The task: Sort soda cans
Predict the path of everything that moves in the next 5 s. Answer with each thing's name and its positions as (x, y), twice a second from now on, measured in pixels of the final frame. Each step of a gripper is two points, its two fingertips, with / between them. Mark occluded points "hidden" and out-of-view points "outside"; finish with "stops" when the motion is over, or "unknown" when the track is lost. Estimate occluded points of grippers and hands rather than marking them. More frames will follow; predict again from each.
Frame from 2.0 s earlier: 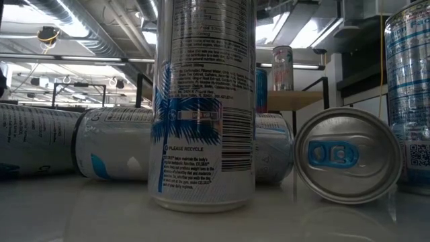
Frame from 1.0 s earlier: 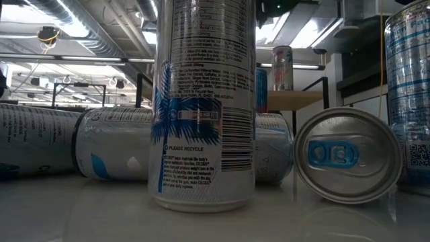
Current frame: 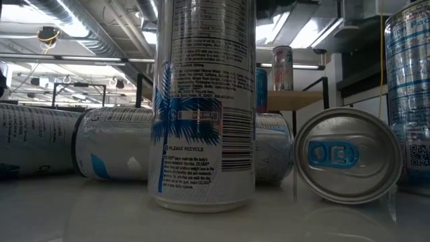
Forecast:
silver Diet Coke can: hidden hidden hidden (285, 51) (287, 61) stops
robot's right gripper: (179, 22)/(185, 33) outside outside/(267, 3) (277, 30)/(279, 41) (278, 44)/(280, 52) (279, 47)/(281, 54) (279, 47)/(281, 55) (279, 46)/(282, 56) (285, 33)/(289, 44) (299, 7)/(299, 22) outside/(298, 2)

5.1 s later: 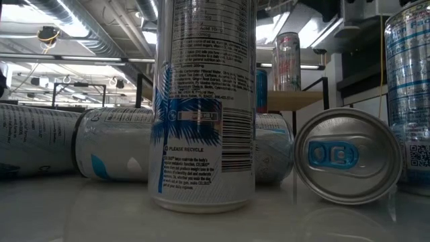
robot's right gripper: outside (299, 10)/(292, 35) (282, 51)/(286, 63) (281, 55)/(288, 64) (280, 60)/(289, 69) (280, 64)/(290, 71) (280, 63)/(288, 72) (285, 17)/(284, 42) outside/(327, 5) outside/(415, 31) outside

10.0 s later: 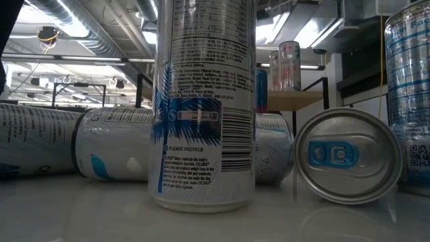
robot's left gripper: outside outside outside outside outside outside (262, 20)/(269, 3) (283, 10)/outside outside stops

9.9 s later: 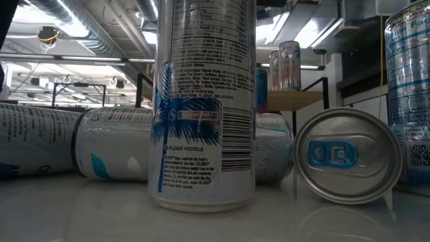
silver Diet Coke can: hidden hidden hidden hidden (359, 34) (326, 40) (299, 48) (300, 56) (300, 56) (302, 59) (303, 60)
robot's left gripper: (285, 3)/outside (285, 4)/outside (285, 4)/outside outside (268, 4)/outside (266, 11)/outside stops
robot's right gripper: outside outside outside outside outside/(352, 10) (326, 8)/(318, 24) (303, 26)/(300, 36) (303, 33)/(302, 42) (304, 35)/(302, 44) (306, 41)/(304, 49) (307, 41)/(305, 50)

